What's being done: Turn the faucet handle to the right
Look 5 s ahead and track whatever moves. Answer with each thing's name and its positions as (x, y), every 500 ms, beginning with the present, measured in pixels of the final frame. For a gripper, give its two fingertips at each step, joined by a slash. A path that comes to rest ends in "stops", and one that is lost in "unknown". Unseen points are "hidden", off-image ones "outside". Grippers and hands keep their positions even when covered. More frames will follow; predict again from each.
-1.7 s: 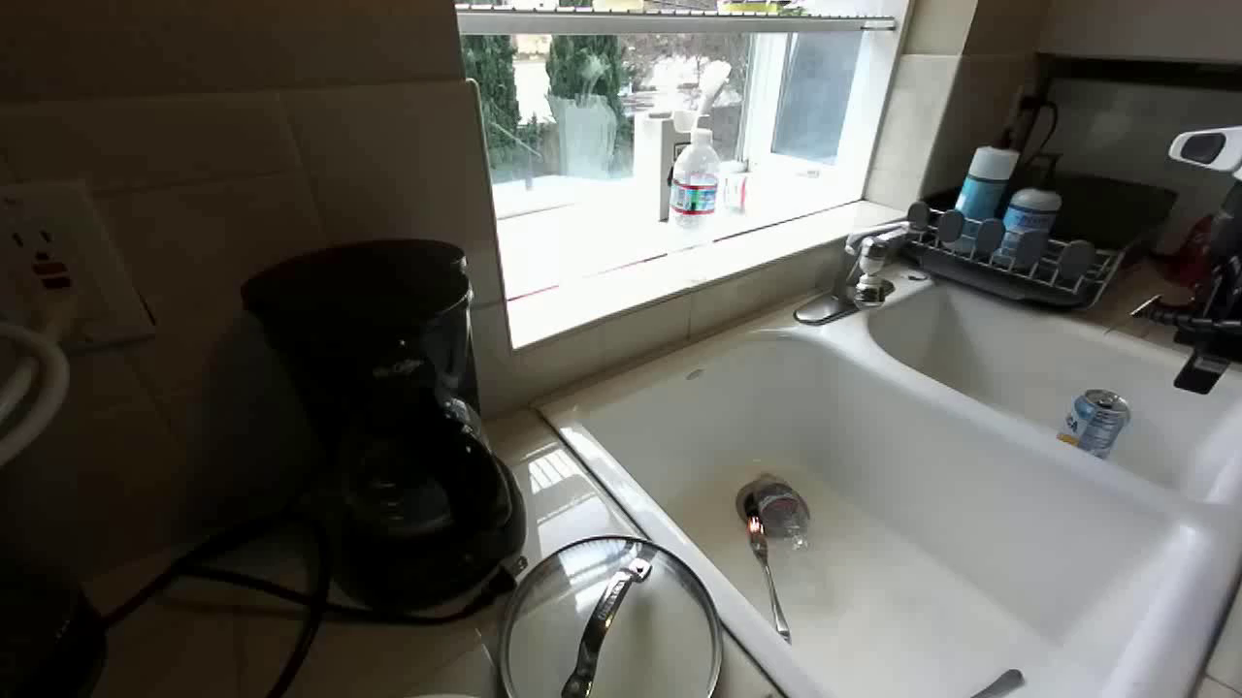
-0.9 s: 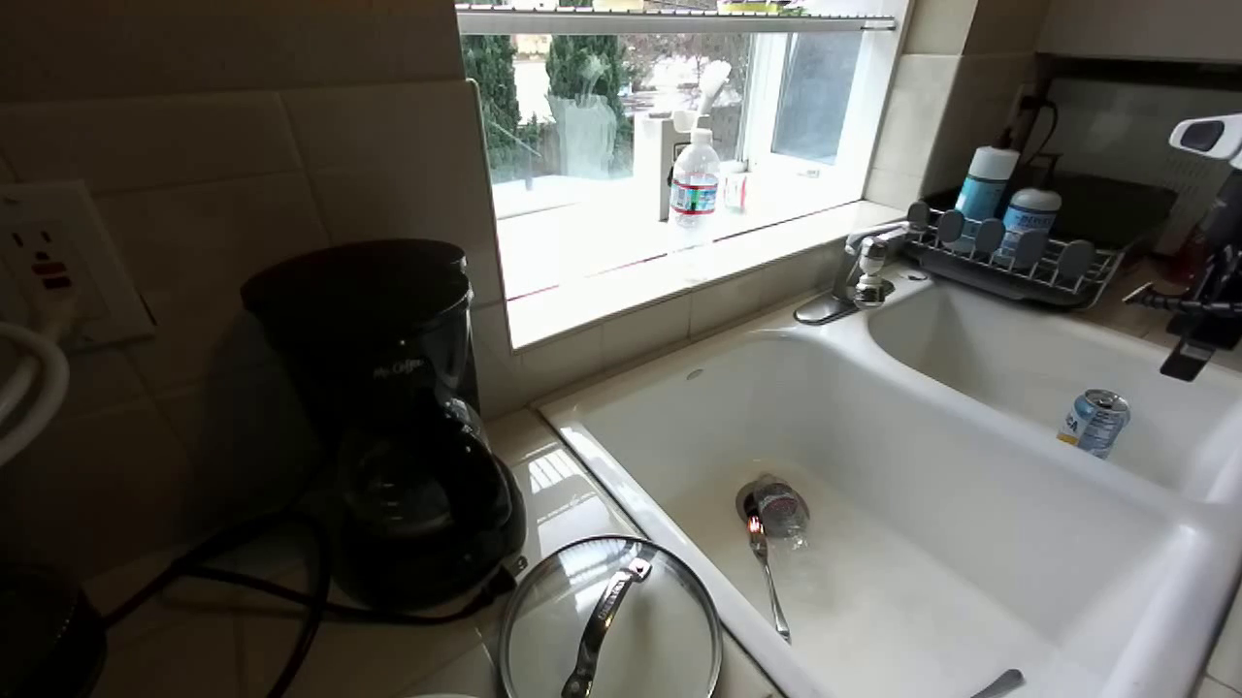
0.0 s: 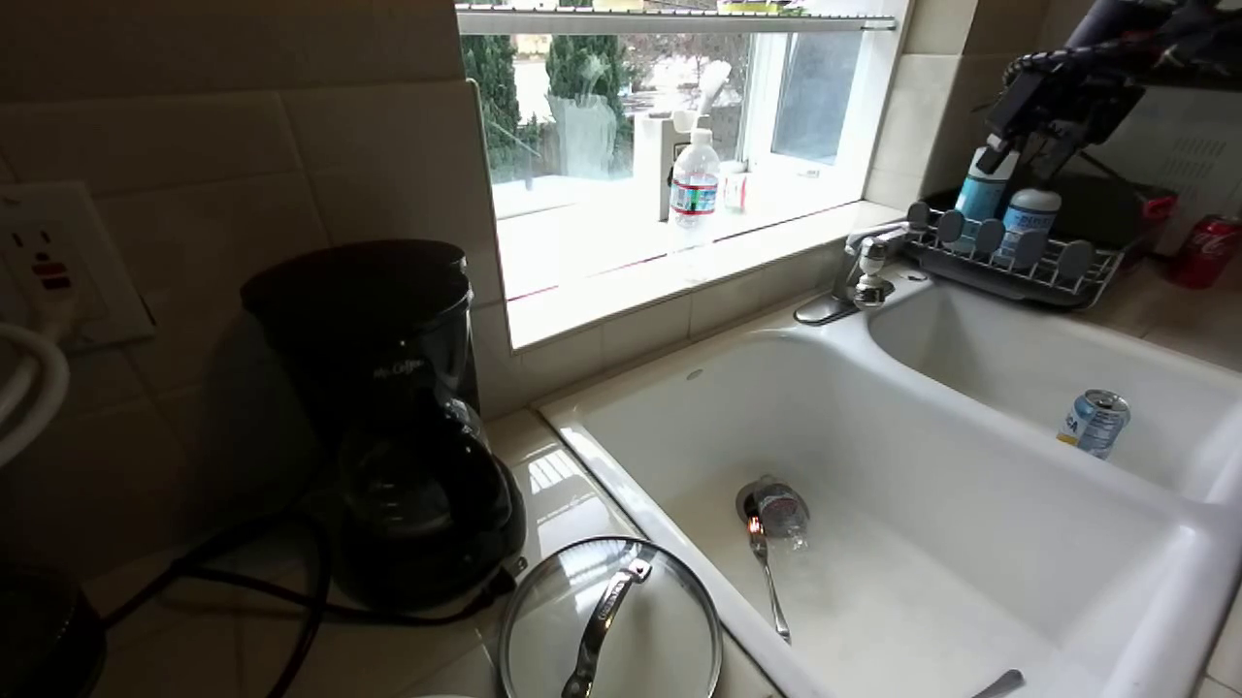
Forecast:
gripper: (1036, 177)/(982, 172) (934, 201)/(912, 194) (908, 218)/(907, 218) (912, 223)/(911, 223) (907, 229)/(906, 229) (914, 235)/(913, 235) (926, 233)/(926, 233) (995, 208)/(994, 208) (1035, 196)/(1034, 197) (1013, 213)/(1008, 215) (1017, 193)/(975, 207)

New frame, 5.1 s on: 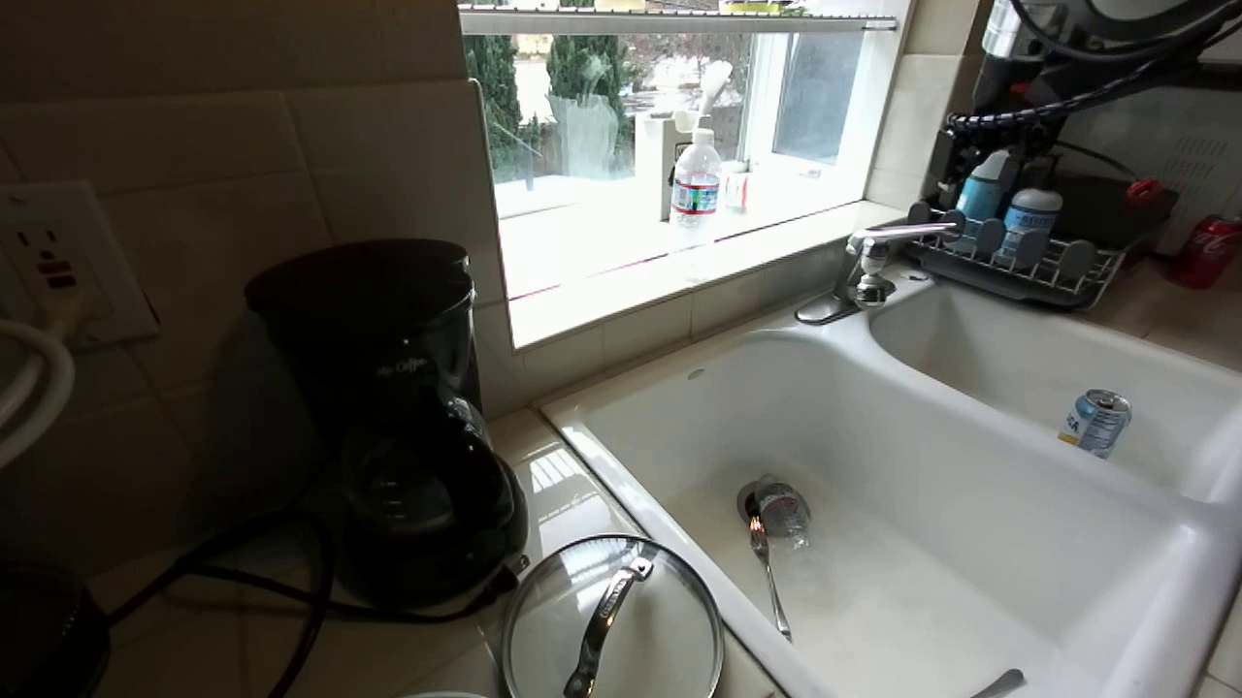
gripper: (1001, 189)/(949, 205) (955, 224)/(918, 229) (932, 237)/(932, 237) (935, 234)/(934, 233) (940, 233)/(939, 232) (944, 232)/(944, 232) (959, 229)/(958, 229) (985, 227)/(985, 226) (997, 205)/(997, 205) (968, 200)/(967, 200) (954, 219)/(953, 219)

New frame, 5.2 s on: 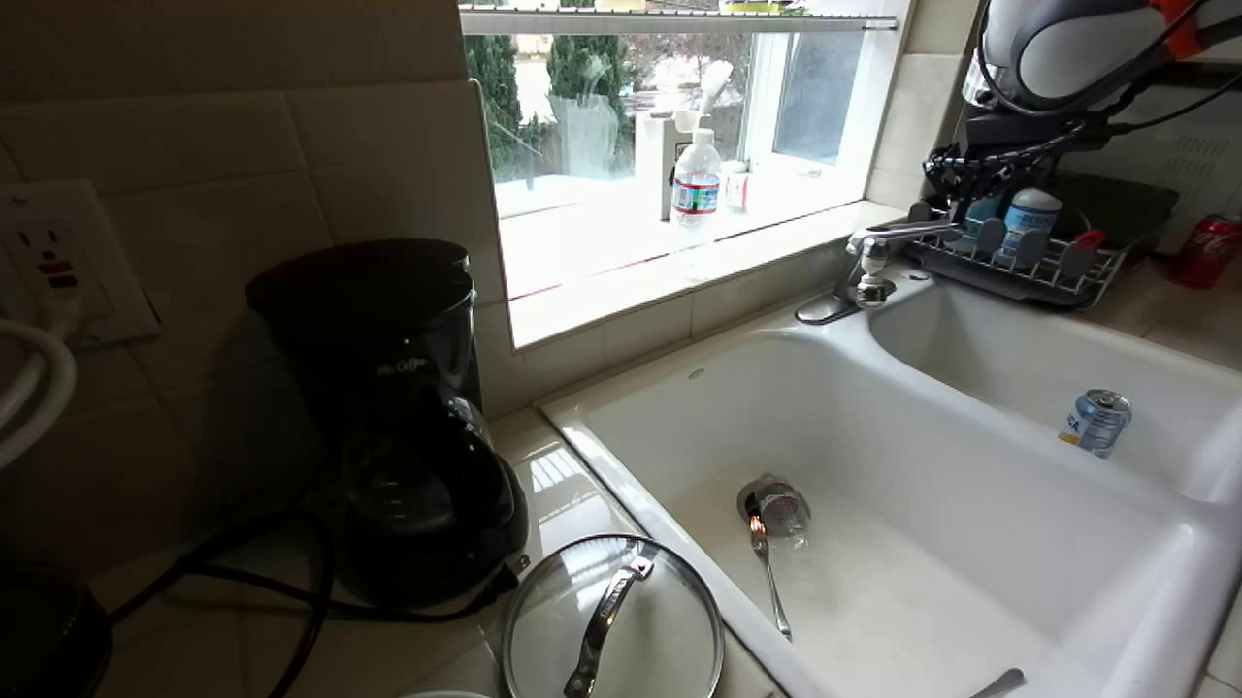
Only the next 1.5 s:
gripper: (954, 220)/(953, 220) (937, 198)/(937, 198) (1013, 193)/(980, 198) (1174, 131)/(1114, 148)

